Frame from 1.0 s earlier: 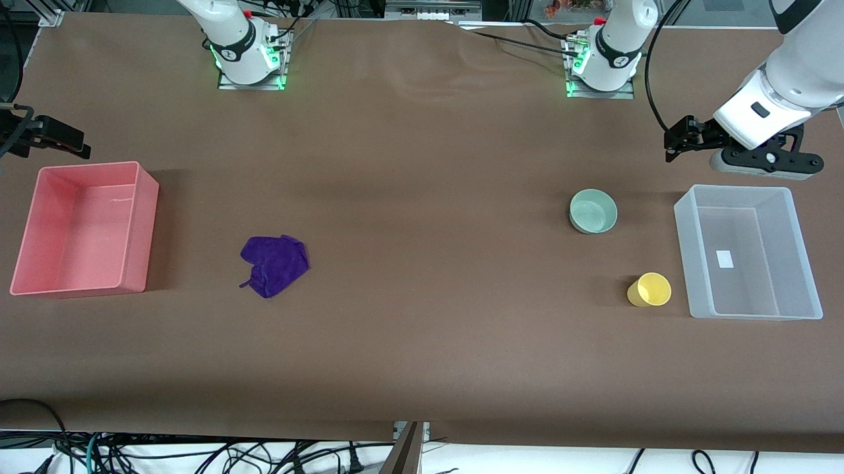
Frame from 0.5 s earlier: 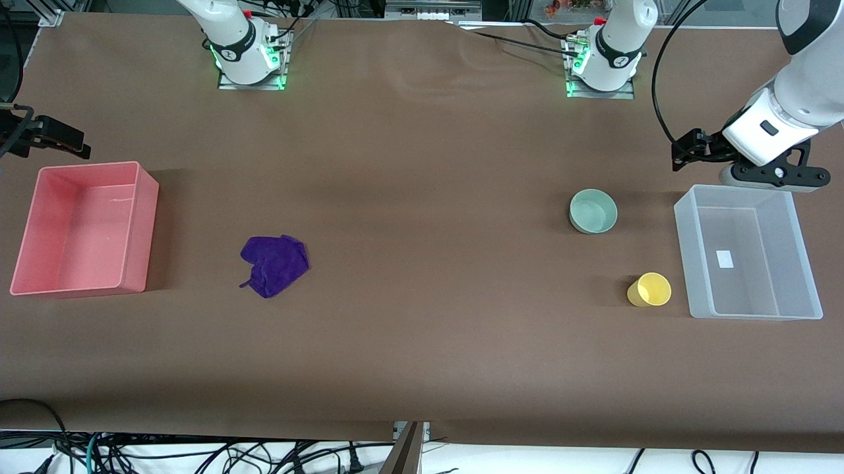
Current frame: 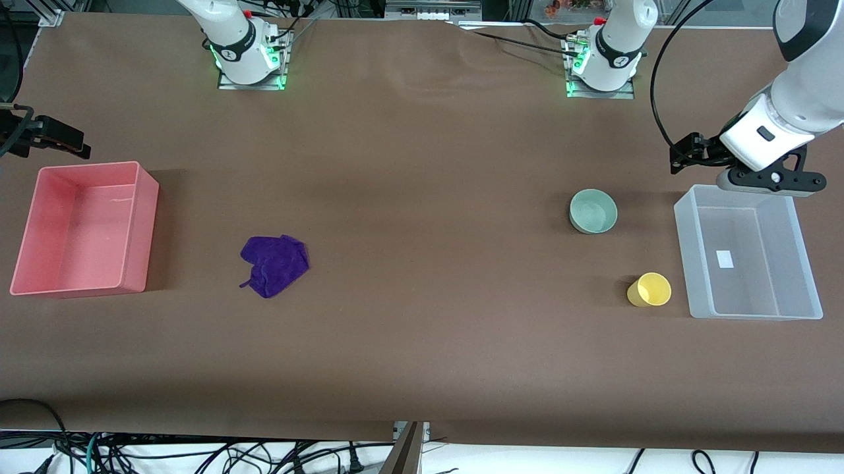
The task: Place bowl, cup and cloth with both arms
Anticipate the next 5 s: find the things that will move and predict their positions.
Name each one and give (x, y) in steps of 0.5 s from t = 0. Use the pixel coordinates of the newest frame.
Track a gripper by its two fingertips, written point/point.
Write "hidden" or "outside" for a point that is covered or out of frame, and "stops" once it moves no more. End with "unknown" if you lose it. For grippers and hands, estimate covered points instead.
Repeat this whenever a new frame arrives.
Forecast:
green bowl: (593, 211) (593, 211) (593, 211) (593, 211) (593, 211) (592, 209) (639, 200) (708, 207) (728, 228) (728, 238) (728, 238)
purple cloth: (274, 265) (274, 265) (274, 265) (274, 265) (274, 265) (274, 265) (274, 265) (272, 265) (194, 250) (71, 208) (88, 209)
robot's left gripper: (674, 169)/(724, 173) (649, 169)/(694, 173) (607, 197)/(645, 201) (585, 206)/(619, 210) (593, 210)/(621, 214) (602, 215)/(606, 216) (647, 204)/(648, 204) (742, 218)/(743, 218) (748, 244)/(750, 245) (754, 249)/(771, 260) (716, 247)/(753, 278)
robot's right gripper: (30, 152)/(86, 153) (30, 152)/(86, 153) (29, 155)/(85, 157) (65, 198)/(116, 199) (146, 257)/(188, 256) (234, 266)/(268, 271) (255, 272)/(283, 277) (267, 274)/(271, 275) (184, 254)/(186, 254) (45, 209)/(47, 209) (70, 212)/(72, 211)

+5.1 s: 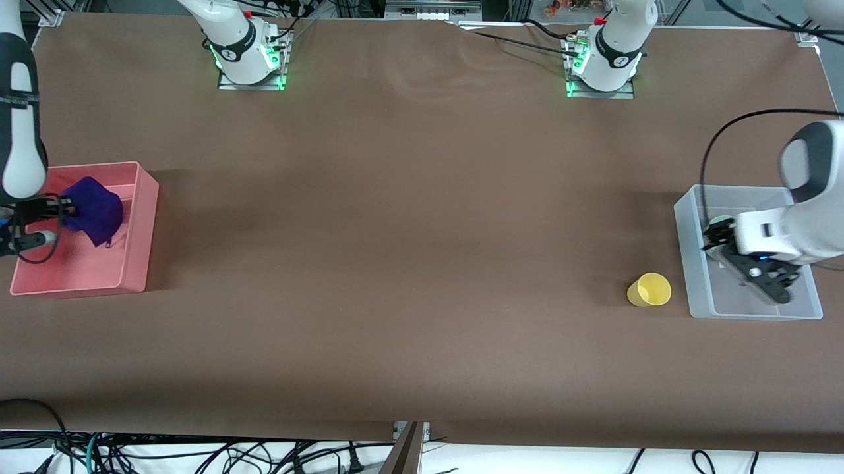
yellow cup: (649, 290) (648, 289) (647, 289) (649, 284) (695, 232) (739, 211) (736, 223) (731, 230) stops
purple cloth: (91, 209) (99, 213) (108, 217) stops
robot's left gripper: (706, 249)/(742, 280) (666, 271)/(696, 296) (651, 283)/(670, 296) (665, 292)/(666, 293) (716, 242)/(717, 243) (764, 207)/(765, 208) (753, 226)/(754, 226) (755, 218)/(782, 232) (731, 189)/(779, 207) (710, 175)/(763, 191) (701, 160)/(753, 173)
robot's right gripper: (75, 212)/(77, 212) (75, 225)/(92, 221) (17, 226)/(63, 216) (49, 188)/(102, 181) (16, 167)/(75, 162) (31, 153)/(87, 152) (37, 153)/(93, 153) stops

